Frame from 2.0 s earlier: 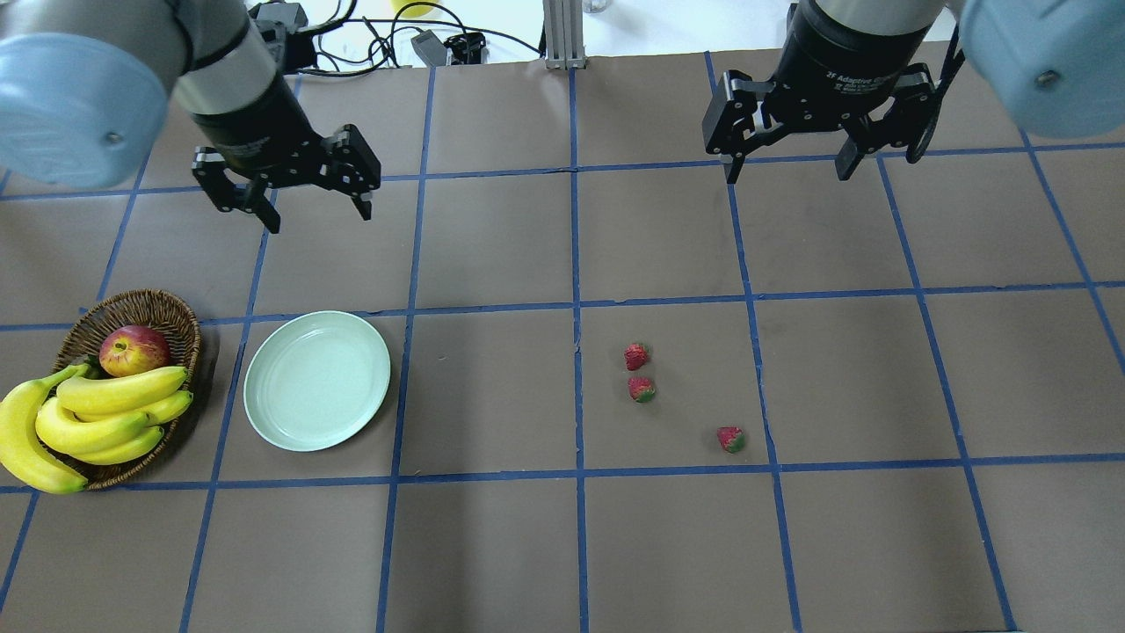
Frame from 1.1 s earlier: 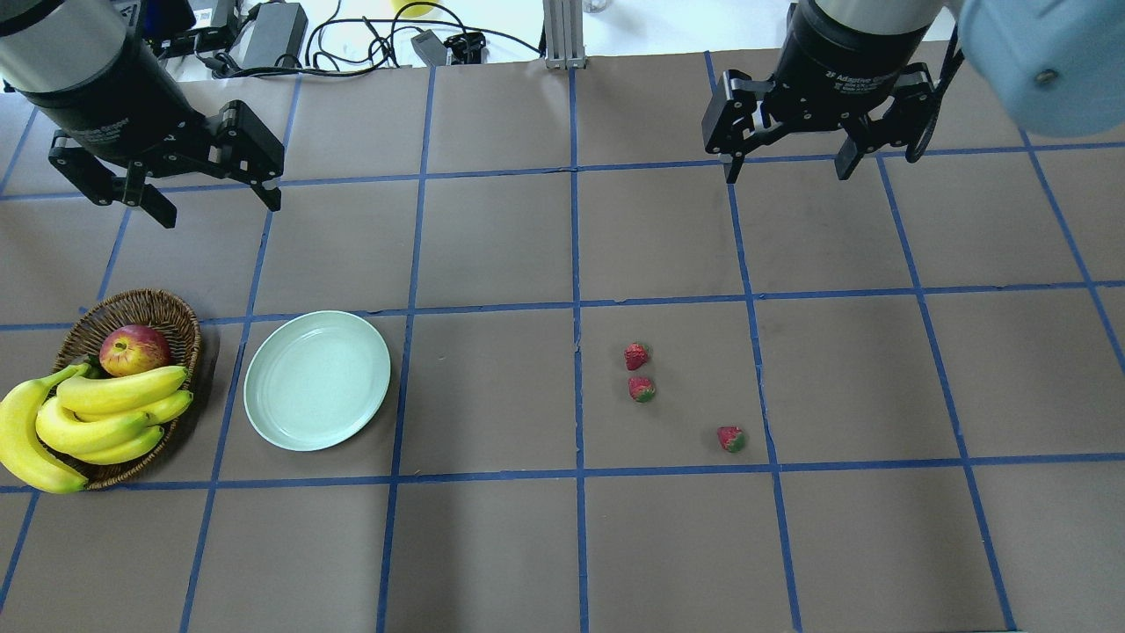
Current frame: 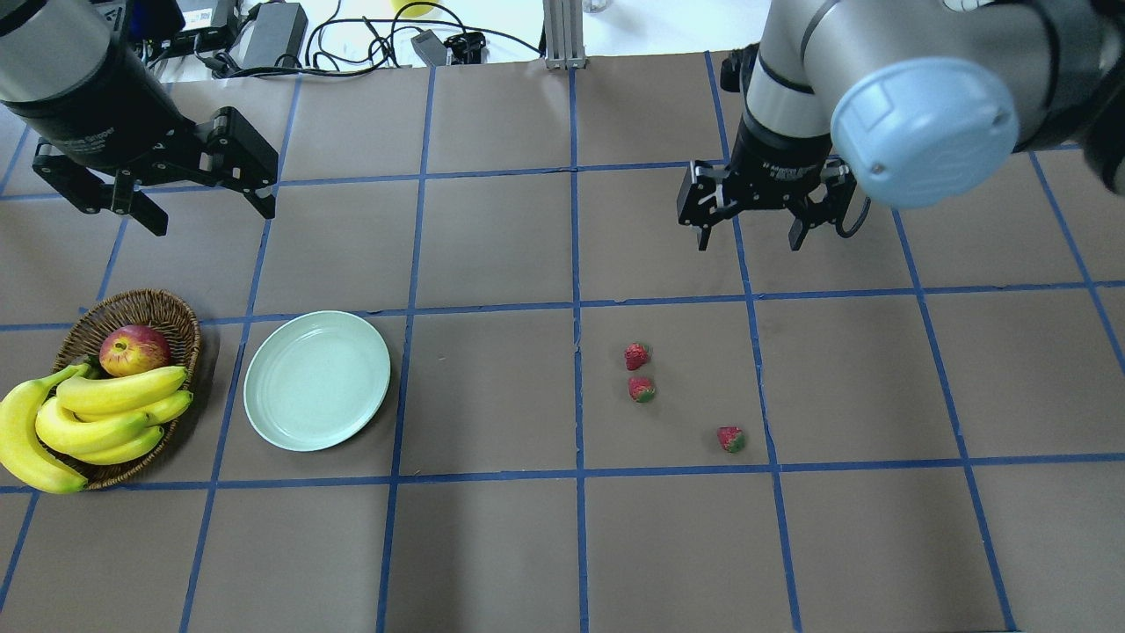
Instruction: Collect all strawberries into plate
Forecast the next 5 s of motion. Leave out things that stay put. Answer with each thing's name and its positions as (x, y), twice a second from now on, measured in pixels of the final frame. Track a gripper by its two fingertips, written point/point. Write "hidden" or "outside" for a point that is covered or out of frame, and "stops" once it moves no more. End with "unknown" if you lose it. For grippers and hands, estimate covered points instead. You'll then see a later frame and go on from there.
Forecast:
red strawberry: (731, 438) (731, 438) (731, 438) (733, 438) (714, 430) (643, 396) (572, 362) (522, 352) (506, 368) stops
robot's left gripper: (169, 228)/(269, 212) (177, 242)/(275, 224) (181, 254)/(279, 236) (182, 260)/(279, 243) stops
robot's right gripper: (706, 248)/(790, 248) (703, 349)/(776, 349) (703, 422)/(770, 421) (706, 435)/(766, 434) (724, 427)/(745, 427) (698, 375)/(720, 377) (588, 344)/(609, 348) (509, 343)/(528, 348) (503, 358)/(522, 363) (495, 335)/(553, 349) (574, 323)/(636, 334)

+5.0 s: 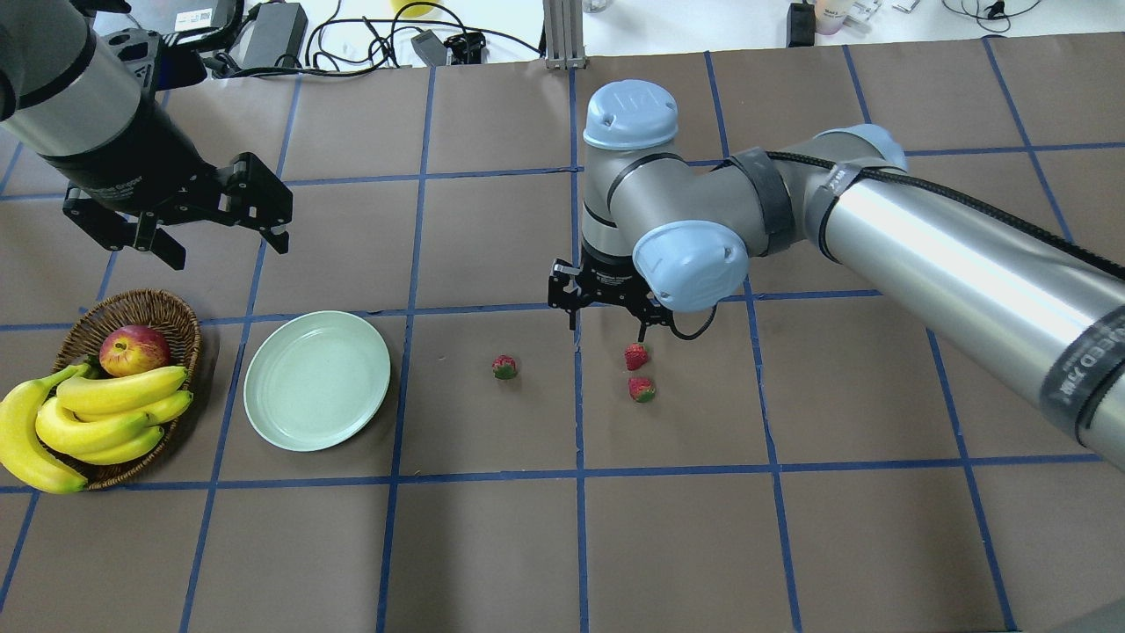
red strawberry: (636, 355) (636, 355) (636, 355) (630, 352) (601, 336) (544, 342) stops
robot's left gripper: (186, 263)/(281, 247) (186, 258)/(282, 242) (186, 259)/(281, 243) (188, 258)/(284, 241) (190, 258)/(284, 242) (190, 258)/(284, 242) (187, 253)/(281, 237) (189, 246)/(282, 229) (190, 244)/(284, 228) (187, 239)/(282, 223) (192, 234)/(286, 217)
robot's right gripper: (574, 323)/(636, 334) (603, 345)/(661, 356) (606, 352)/(656, 362) (619, 354)/(642, 358) (590, 336)/(612, 342) (531, 338)/(550, 348) (529, 339)/(554, 351) (540, 321)/(600, 342) (601, 352)/(664, 363) (620, 383)/(672, 391) (624, 374)/(647, 377)

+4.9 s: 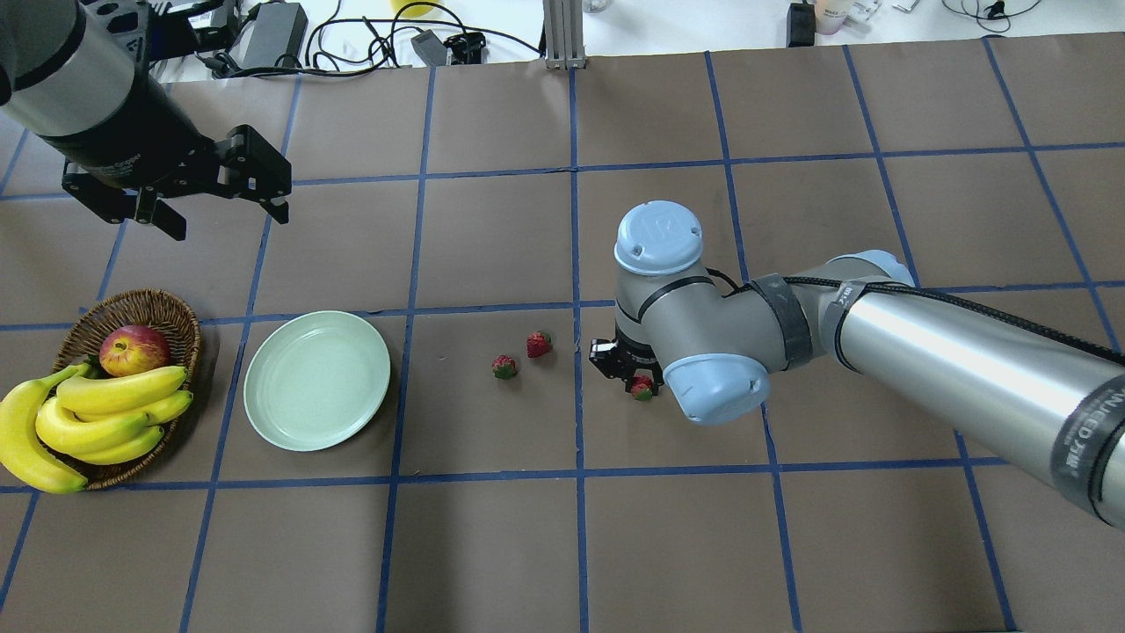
red strawberry: (538, 345) hidden hidden hidden (538, 345) (538, 345) (538, 345) (538, 345) (538, 345) (539, 341) (547, 315)
red strawberry: (642, 387) (583, 389) (524, 390) stops
robot's left gripper: (188, 233)/(283, 217) (195, 239)/(288, 223) (192, 249)/(286, 233) (197, 261)/(290, 244) (214, 261)/(306, 246) (272, 259)/(358, 244) (361, 288)/(431, 264) (429, 330)/(493, 302) (466, 360)/(524, 331) (480, 382)/(533, 357) (492, 392)/(524, 377)
robot's right gripper: (631, 384)/(655, 387) (560, 359)/(583, 364) (518, 386)/(540, 392) (500, 373)/(561, 387) (588, 303)/(661, 310) (713, 200)/(804, 199) (726, 144)/(826, 144) (726, 147)/(826, 144) (729, 155)/(828, 146) stops

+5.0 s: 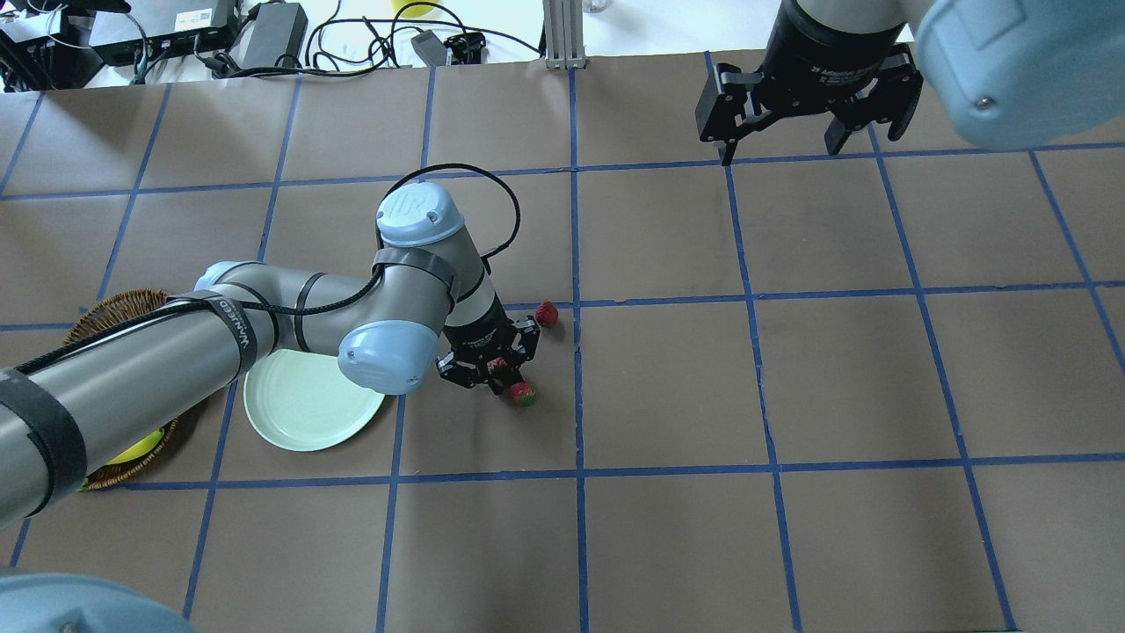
red strawberry: (501, 369) (496, 362) hidden hidden hidden (298, 379) stops
robot's left gripper: (492, 392)/(524, 377) (494, 380)/(512, 371) (417, 346)/(438, 341) (325, 348)/(347, 346) (290, 363)/(325, 359) (319, 315)/(387, 307) (424, 294)/(489, 288) (499, 285)/(559, 275) (534, 296)/(588, 285) (560, 307)/(582, 303) (534, 295)/(555, 293)

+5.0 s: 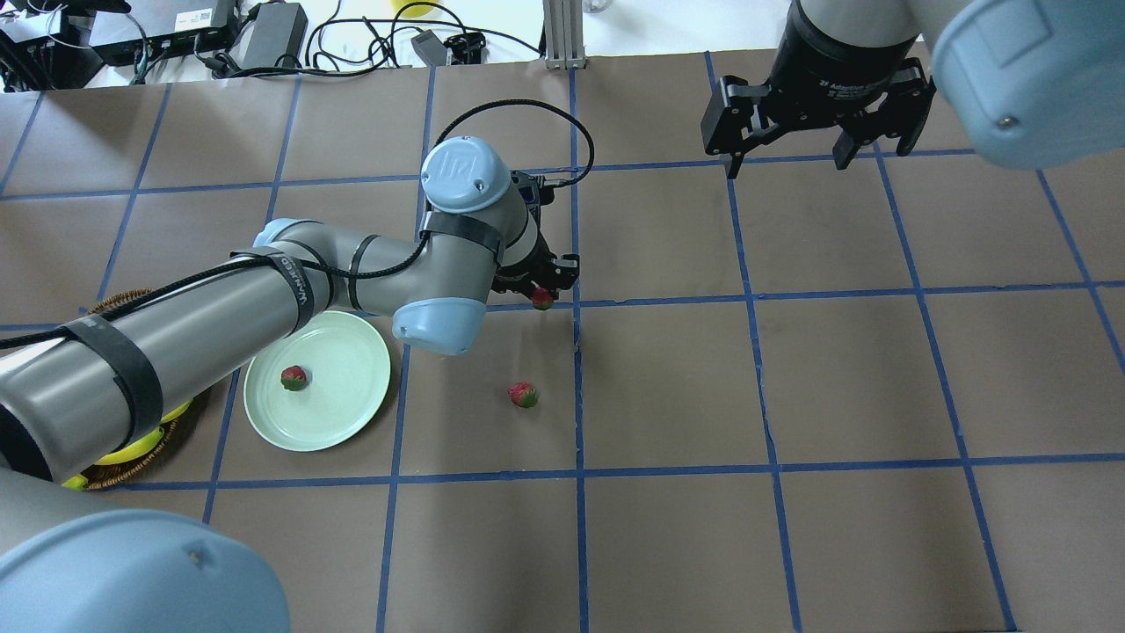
red strawberry: (541, 297) (395, 303) (328, 333) (314, 365) stops
red strawberry: (522, 394) (522, 394) (522, 394) (522, 394) (522, 394) (522, 394) (522, 394) (522, 394) (522, 394) (527, 389) (467, 345)
robot's left gripper: (534, 295)/(555, 293) (390, 304)/(412, 303) (305, 332)/(329, 332) (292, 344)/(333, 343) (322, 326)/(388, 325) (423, 346)/(487, 325) (476, 374)/(534, 343) (493, 397)/(546, 366) (508, 404)/(546, 380) (521, 398)/(539, 386) (479, 350)/(499, 340)

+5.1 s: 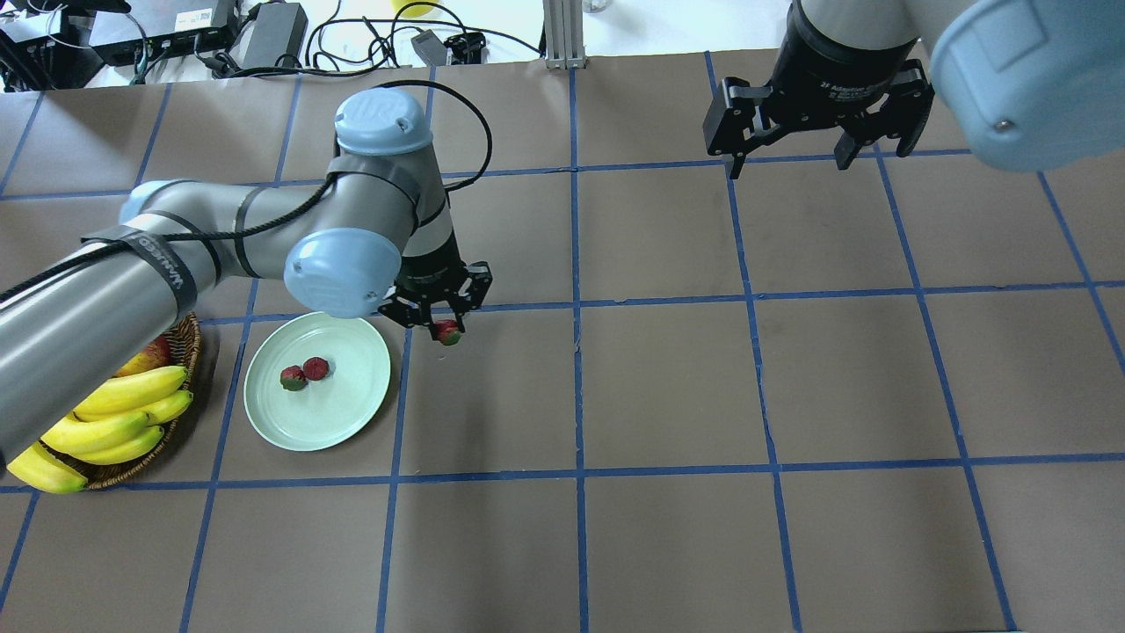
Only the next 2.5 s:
red strawberry: (315, 369) (315, 369) (315, 369) (301, 343) stops
red strawberry: (447, 331) (345, 334) (325, 355) (358, 405) stops
robot's left gripper: (441, 337)/(463, 330) (333, 336)/(357, 334) (299, 342)/(330, 341) (267, 312)/(340, 310) (279, 250)/(356, 238) (237, 227)/(324, 215)

